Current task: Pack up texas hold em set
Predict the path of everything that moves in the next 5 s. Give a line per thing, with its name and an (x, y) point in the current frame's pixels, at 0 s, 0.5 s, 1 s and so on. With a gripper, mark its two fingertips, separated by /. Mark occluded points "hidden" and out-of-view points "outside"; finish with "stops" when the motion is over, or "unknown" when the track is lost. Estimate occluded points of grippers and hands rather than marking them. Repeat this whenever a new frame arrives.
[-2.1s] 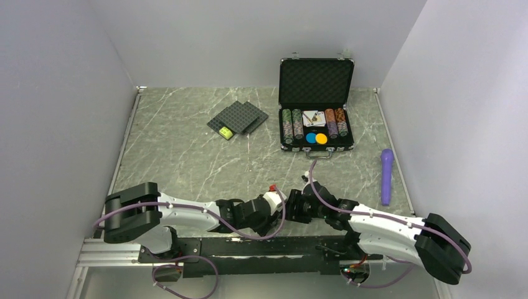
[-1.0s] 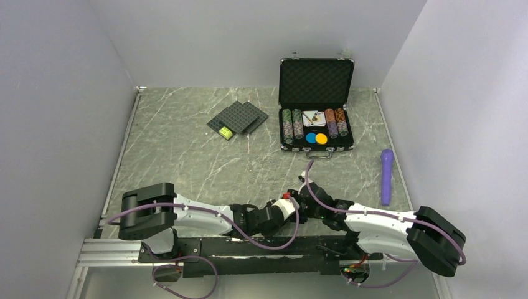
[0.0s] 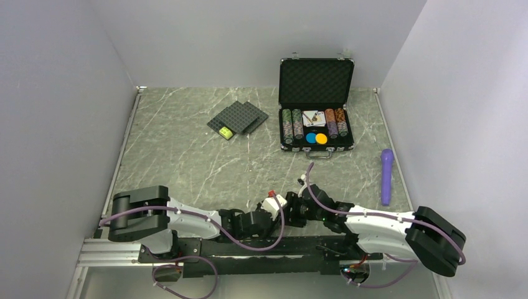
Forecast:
robot's left gripper: (271, 221)/(277, 227) (270, 221)/(275, 227) (269, 221)/(275, 227) (267, 222)/(275, 230) (250, 216)/(265, 235) (234, 174)/(252, 187) (218, 149)/(238, 159) (221, 151)/(240, 162) stops
robot's right gripper: (272, 219)/(280, 222) (272, 220)/(276, 222) (275, 223)/(276, 224) (277, 222)/(277, 222) (277, 215)/(277, 215) (288, 169)/(288, 169) (296, 144)/(296, 144) (294, 139)/(294, 139) (289, 140)/(289, 140) (290, 143)/(290, 142) (287, 142)/(290, 134)

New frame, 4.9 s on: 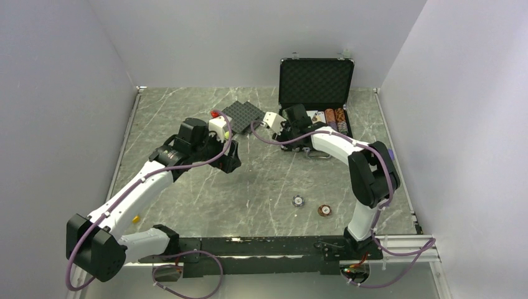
robot's left gripper: (223, 152)/(241, 163) (223, 152)/(241, 163) (223, 153)/(241, 164) (223, 153)/(241, 164) (223, 154)/(241, 164) (223, 153)/(241, 164) (217, 149)/(237, 161) (272, 181)/(288, 200) (294, 193)/(308, 210) (293, 197)/(303, 210) (293, 199)/(300, 208)
robot's right gripper: (287, 142)/(290, 134) (288, 143)/(292, 135) (289, 143)/(293, 135) (289, 140)/(293, 132) (289, 142)/(293, 131) (287, 134)/(293, 123) (296, 127)/(316, 114) (309, 127)/(331, 125) (322, 132)/(345, 133) (319, 136)/(342, 136) (319, 136)/(341, 136)

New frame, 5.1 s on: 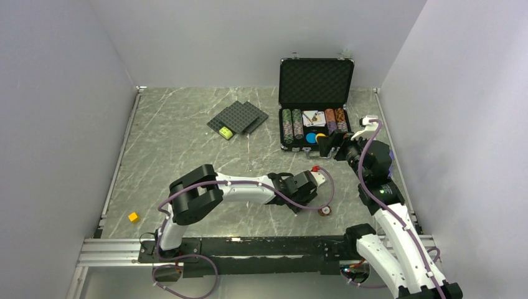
robot's left gripper: (293, 198)/(301, 207) (295, 198)/(301, 206) (288, 196)/(294, 204) (273, 185)/(277, 194) (271, 192)/(273, 202) (271, 192)/(273, 202) (270, 192)/(273, 202) (270, 192)/(272, 202) (262, 170)/(270, 194) (246, 152)/(260, 172) (246, 151)/(260, 171)
robot's right gripper: (319, 136)/(341, 136) (318, 137)/(340, 137) (320, 138)/(341, 142) (310, 151)/(327, 156) (284, 177)/(291, 182) (275, 189)/(281, 193) (272, 191)/(275, 193) (272, 194)/(272, 195) (281, 166)/(281, 166) (298, 139)/(298, 139) (298, 134)/(298, 134)

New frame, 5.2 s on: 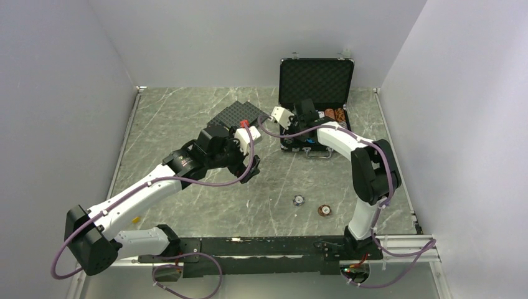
robot's left gripper: (245, 151)/(259, 171) (245, 151)/(259, 171) (246, 151)/(260, 171) (246, 152)/(260, 172) (246, 152)/(260, 172) (247, 153)/(260, 173) (247, 153)/(260, 173) (245, 152)/(259, 172) (274, 169)/(289, 187) (297, 182)/(311, 199) (299, 197)/(308, 214)
robot's right gripper: (298, 133)/(298, 133) (299, 134)/(299, 134) (300, 139)/(300, 139) (301, 138)/(301, 138) (301, 137)/(303, 132) (301, 138)/(304, 131) (301, 136)/(306, 128) (306, 136)/(318, 127) (307, 130)/(326, 125) (322, 135)/(341, 136) (324, 135)/(343, 137)

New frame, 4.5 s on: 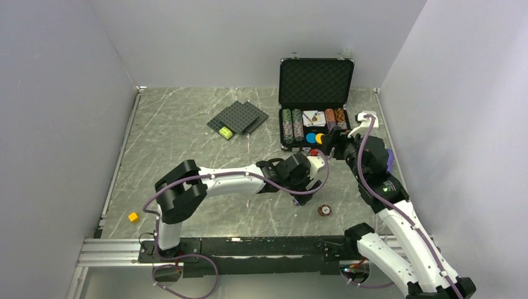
robot's left gripper: (297, 182)/(311, 199) (299, 197)/(308, 214) (295, 192)/(305, 209) (294, 193)/(303, 210) (295, 197)/(302, 209) (298, 197)/(303, 206) (296, 198)/(301, 206) (292, 186)/(297, 195) (273, 188)/(276, 198) stops
robot's right gripper: (322, 136)/(341, 136) (324, 135)/(343, 137) (323, 136)/(342, 137) (321, 136)/(340, 137) (321, 136)/(340, 137) (321, 137)/(340, 138) (319, 139)/(338, 140) (320, 143)/(336, 147) (294, 172)/(299, 175) (275, 186)/(280, 188) (272, 190)/(274, 190)

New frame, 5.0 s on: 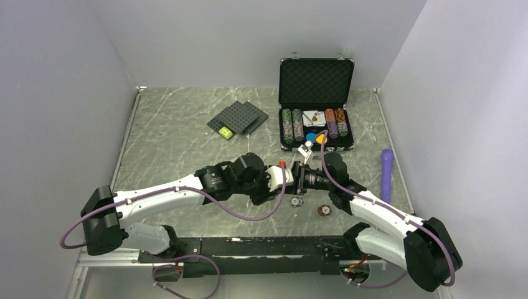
robot's left gripper: (272, 187)/(275, 198) (270, 184)/(274, 198) (248, 154)/(262, 174) (246, 153)/(261, 173) (246, 153)/(261, 172) (246, 153)/(261, 172) (247, 154)/(262, 173) (247, 154)/(262, 173) (248, 155)/(262, 174) (244, 153)/(261, 170) (281, 187)/(295, 204)
robot's right gripper: (272, 189)/(274, 190) (271, 189)/(271, 189) (293, 136)/(293, 136) (299, 139)/(299, 139) (300, 140)/(300, 140) (300, 141)/(301, 139) (301, 138)/(303, 134) (300, 139)/(302, 133) (298, 135)/(301, 129) (300, 126)/(309, 118) (311, 127)/(324, 122)

